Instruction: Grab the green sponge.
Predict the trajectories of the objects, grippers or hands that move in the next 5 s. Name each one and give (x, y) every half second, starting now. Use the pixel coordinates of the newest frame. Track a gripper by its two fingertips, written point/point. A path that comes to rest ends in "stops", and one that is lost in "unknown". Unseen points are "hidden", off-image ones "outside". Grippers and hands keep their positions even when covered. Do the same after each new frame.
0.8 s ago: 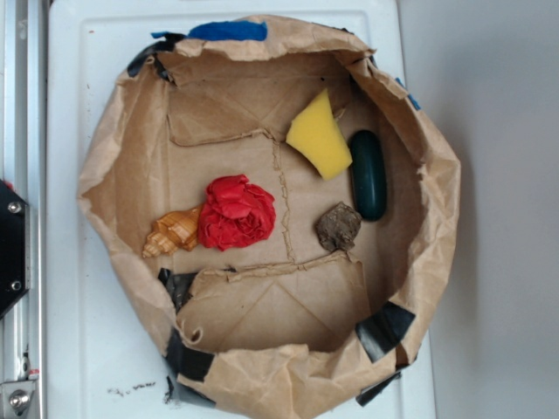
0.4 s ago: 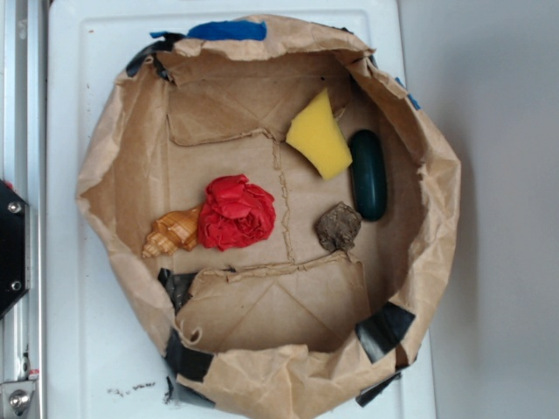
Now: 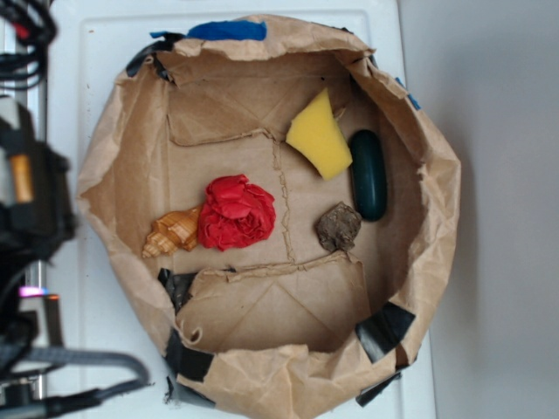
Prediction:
black robot gripper: outside (136, 171)/(136, 236) (162, 155)/(162, 218) (187, 139)/(187, 200) (227, 100)/(252, 144) (241, 83)/(280, 118) (234, 97)/(271, 132) (264, 118)/(297, 153) (296, 131)/(328, 166) (320, 131)/(353, 166) (342, 127)/(374, 161)

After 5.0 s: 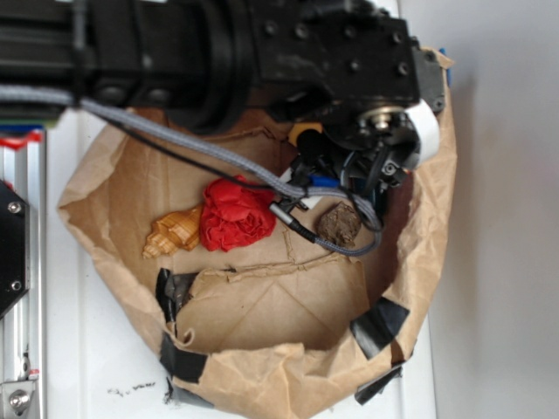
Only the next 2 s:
yellow sponge: (320, 137) (320, 137) hidden hidden (300, 145)
red crumpled paper: (237, 214) (237, 214) (231, 212) (224, 210) (224, 209)
black robot gripper: (342, 127)/(374, 161) (341, 134)/(372, 169) (333, 143)/(365, 175) (327, 149)/(360, 179) (332, 147)/(365, 177)

